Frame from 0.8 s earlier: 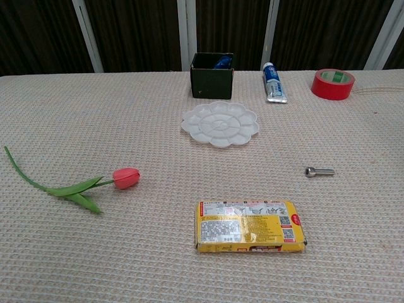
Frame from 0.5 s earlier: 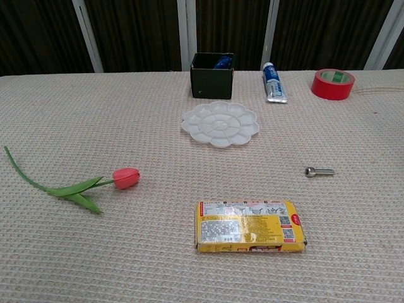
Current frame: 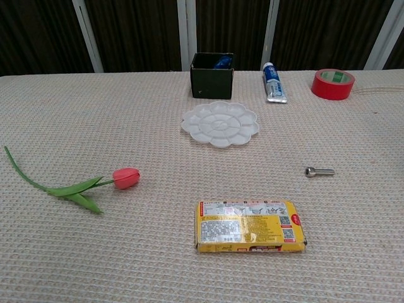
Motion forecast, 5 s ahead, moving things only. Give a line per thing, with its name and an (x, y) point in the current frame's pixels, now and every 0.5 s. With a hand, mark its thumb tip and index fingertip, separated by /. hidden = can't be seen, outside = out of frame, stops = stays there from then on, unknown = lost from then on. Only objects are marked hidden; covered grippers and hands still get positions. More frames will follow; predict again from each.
right robot hand: outside outside (389, 142)/(373, 106) (351, 166)/(344, 136) (338, 171)/(336, 154) (334, 174)/(333, 158) (331, 176)/(332, 162) (330, 176)/(333, 165) (329, 176)/(333, 168) (327, 176)/(331, 168) (325, 175)/(326, 168)

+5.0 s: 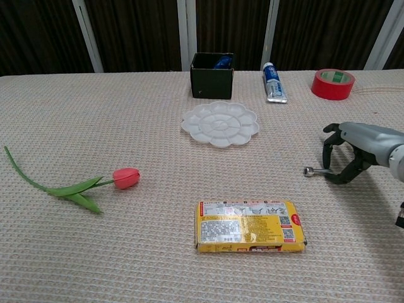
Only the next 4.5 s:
silver bolt: (318, 172) (319, 169) (313, 165) (311, 154) (312, 155) (312, 156) (311, 160) stops
right robot hand: (325, 175)/(326, 168) (326, 174)/(329, 167) (323, 165)/(324, 159) (315, 151)/(316, 145) (314, 151)/(315, 145) (313, 152)/(314, 146) (313, 156)/(313, 149) (314, 157)/(310, 148) (344, 145)/(333, 128) outside

